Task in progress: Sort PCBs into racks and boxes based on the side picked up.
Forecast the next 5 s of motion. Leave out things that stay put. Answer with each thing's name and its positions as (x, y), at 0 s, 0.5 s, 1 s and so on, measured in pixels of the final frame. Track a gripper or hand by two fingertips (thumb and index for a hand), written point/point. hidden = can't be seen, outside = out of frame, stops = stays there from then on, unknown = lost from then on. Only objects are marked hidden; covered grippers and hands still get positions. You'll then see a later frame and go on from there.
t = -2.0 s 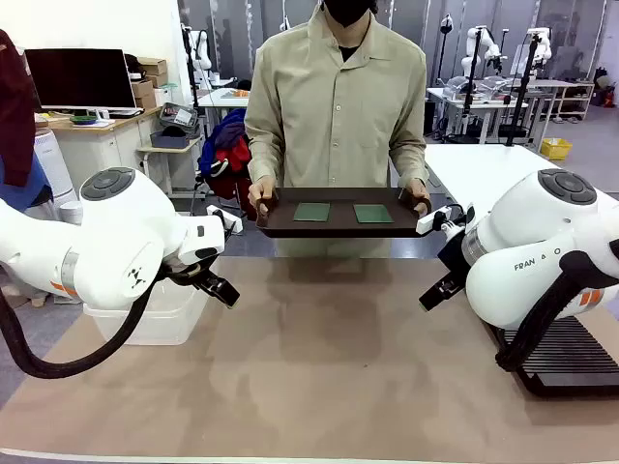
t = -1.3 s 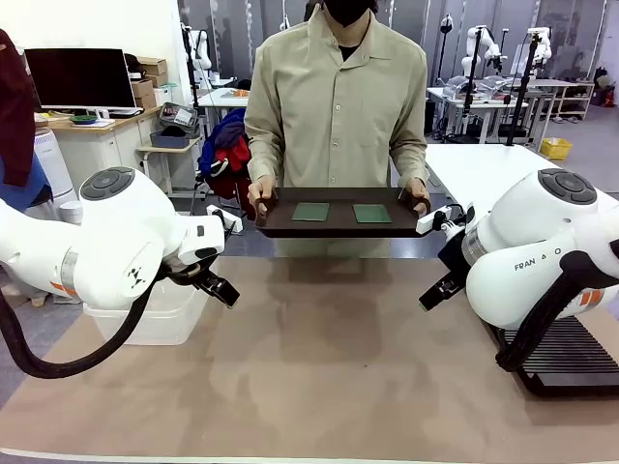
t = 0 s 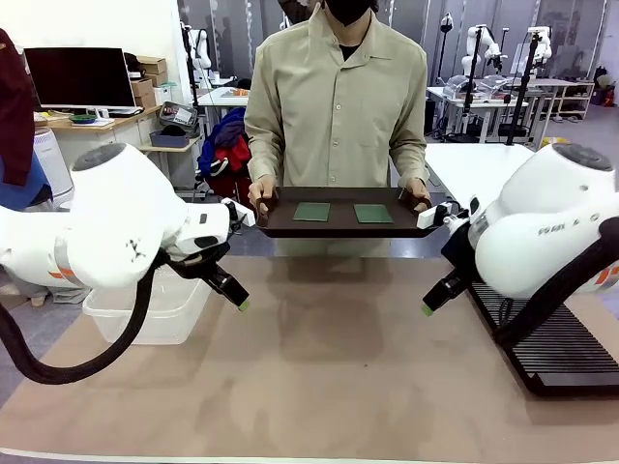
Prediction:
hand on the right: (418, 195)/(421, 211) (417, 195)/(421, 212) (418, 195)/(422, 212) (416, 195)/(421, 211) (416, 194)/(421, 211) (415, 194)/(420, 211) (415, 194)/(420, 211) (414, 194)/(419, 211) (412, 196)/(419, 212) (408, 201)/(418, 212) (404, 205)/(418, 212)
robot's left gripper: (244, 308)/(218, 286) (231, 275)/(214, 257) (213, 238)/(203, 224) (214, 239)/(203, 224) (211, 222)/(201, 204) (199, 197)/(189, 173) (196, 190)/(185, 164) (196, 185)/(183, 160) (193, 175)/(175, 152) (185, 168)/(166, 145) (186, 168)/(166, 145)
robot's right gripper: (455, 292)/(426, 312) (487, 282)/(465, 299) (516, 230)/(502, 244) (517, 229)/(502, 244) (534, 182)/(526, 194) (545, 163)/(537, 175) (550, 158)/(541, 171) (557, 158)/(546, 169) (570, 152)/(555, 159) (578, 137)/(560, 145) (579, 134)/(559, 142)

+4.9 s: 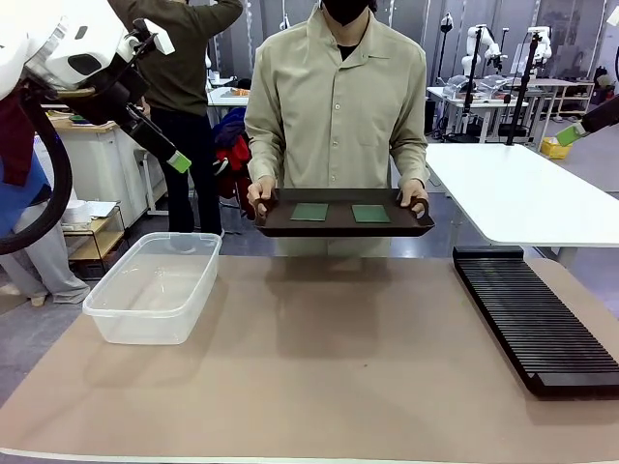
green circuit board: (309, 212) (308, 213) (307, 213) (307, 213) (308, 198) (272, 174) (248, 163) (242, 168) (249, 172) (266, 175) (263, 175)
green circuit board: (370, 214) (369, 214) (368, 213) (364, 214) (365, 213) (356, 207) (348, 203) (351, 204) (364, 209) (369, 214) (368, 214)
dark brown tray: (342, 213) (343, 214) (342, 214) (338, 215) (338, 214) (328, 208) (320, 204) (324, 206) (337, 211) stops
hand on the left: (265, 199)/(262, 213) (296, 195)/(274, 209) (331, 196)/(289, 208) (317, 206)/(280, 214) (307, 191)/(290, 192) (277, 167)/(257, 174) (255, 156)/(233, 165) (247, 161)/(225, 169) (251, 163)/(230, 169) (265, 165)/(247, 171) (264, 165)/(245, 171)
hand on the right: (404, 205)/(418, 212) (401, 205)/(416, 212) (398, 204)/(413, 210) (395, 204)/(411, 211) (395, 204)/(412, 211) (387, 199)/(404, 205) (379, 194)/(395, 200) (380, 194)/(396, 199) (392, 199)/(409, 203) (400, 205)/(416, 211) (401, 206)/(417, 212)
robot's left gripper: (185, 168)/(166, 145) (186, 168)/(167, 145) (186, 168)/(167, 145) (186, 168)/(167, 145) (186, 168)/(167, 145) (186, 168)/(167, 145) (186, 168)/(167, 145) (186, 168)/(167, 145) (186, 168)/(167, 145) (186, 168)/(167, 145) (193, 163)/(167, 158)

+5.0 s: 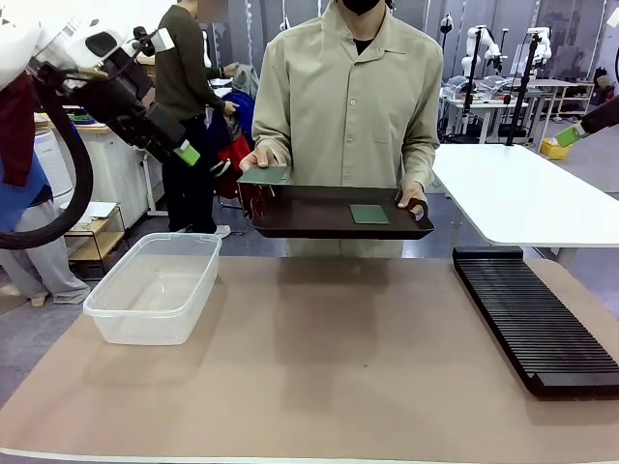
green circuit board: (263, 175) (262, 176) (260, 176) (261, 176) (262, 176) (261, 175) (261, 172) (261, 168) (262, 164) stops
hand on the left: (264, 165)/(245, 171) (264, 167)/(244, 172) (263, 166)/(244, 171) (263, 166)/(244, 171) (265, 166)/(245, 171) (264, 164)/(244, 168) (264, 163)/(244, 166) (263, 159)/(243, 162) (265, 154)/(243, 155) stops
robot's left gripper: (193, 163)/(167, 158) (205, 151)/(181, 175) (208, 154)/(183, 178) (215, 147)/(192, 178) (233, 143)/(215, 179) (247, 156)/(233, 192) (255, 157)/(248, 182) (255, 158)/(251, 178) (256, 168)/(256, 169) stops

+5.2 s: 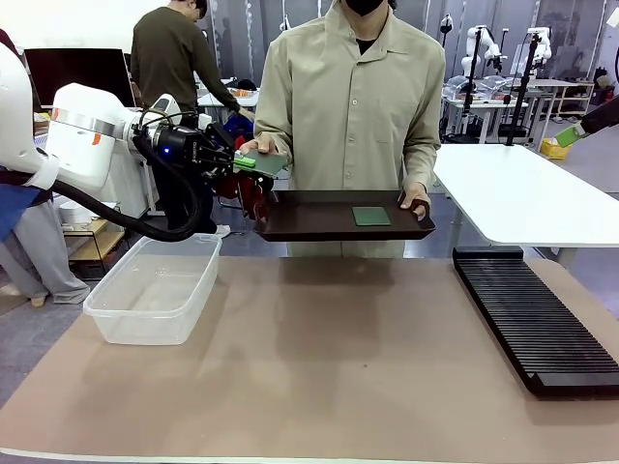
green circuit board: (261, 162) (261, 162) (261, 162) (261, 162) (254, 167) (219, 188) (192, 198) (168, 227) (170, 254) (175, 272) (179, 284)
hand on the left: (263, 152)/(243, 152) (264, 149)/(244, 152) (263, 166)/(249, 172) (262, 183)/(254, 193) (263, 197)/(260, 210) (271, 198)/(267, 211) (271, 198)/(266, 210) (271, 200)/(266, 209) (270, 198)/(265, 208) (274, 197)/(269, 208) (275, 197)/(270, 208)
robot's left gripper: (255, 167)/(255, 168) (255, 167)/(255, 168) (255, 167)/(255, 168) (255, 167)/(255, 168) (252, 173)/(252, 174) (212, 193)/(212, 193) (182, 205)/(182, 205) (161, 233)/(160, 234) (165, 260)/(164, 260) (171, 278)/(170, 278) (178, 293)/(173, 294)

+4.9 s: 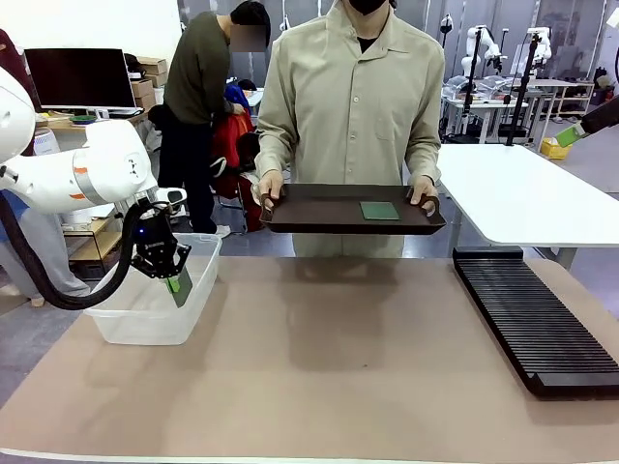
green circuit board: (178, 283) (181, 289) (180, 294) (179, 300) (177, 305) stops
robot's left gripper: (174, 291)/(174, 292) (186, 290)/(169, 294) (183, 277)/(147, 284) (180, 264)/(141, 267) (181, 256)/(143, 260) (181, 257)/(143, 261) (171, 223)/(142, 227) (157, 168)/(135, 167) (172, 148)/(149, 138) (171, 154)/(149, 144) (173, 148)/(153, 137)

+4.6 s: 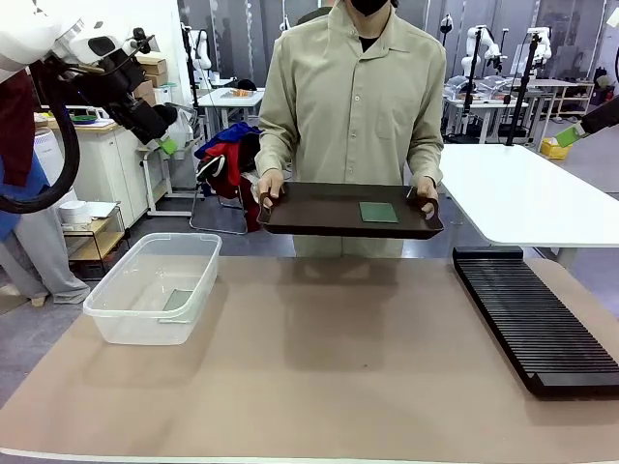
green circuit board: (378, 213) (379, 207) (379, 206) (376, 209) (369, 209) (364, 214) (311, 190) (258, 166) (223, 163) stops
dark brown tray: (350, 210) (350, 205) (349, 203) (346, 206) (340, 208) (336, 217) (341, 219) (346, 222) (339, 226) (334, 228) (336, 222)
hand on the left: (274, 196)/(268, 206) (272, 189)/(264, 200) (270, 185)/(261, 198) (266, 187)/(259, 201) (275, 187)/(264, 199) (338, 169)/(300, 191) (295, 162)/(268, 178) (252, 155)/(236, 165) (229, 156)/(213, 161) stops
hand on the right: (420, 196)/(427, 211) (419, 196)/(432, 207) (417, 197)/(432, 205) (413, 198)/(427, 206) (402, 199)/(419, 207) (393, 201)/(411, 207) (397, 204)/(414, 209) (401, 206)/(417, 211) (394, 209)/(410, 212) stops
robot's left gripper: (172, 151)/(150, 141) (174, 145)/(154, 134) (176, 134)/(160, 122) stops

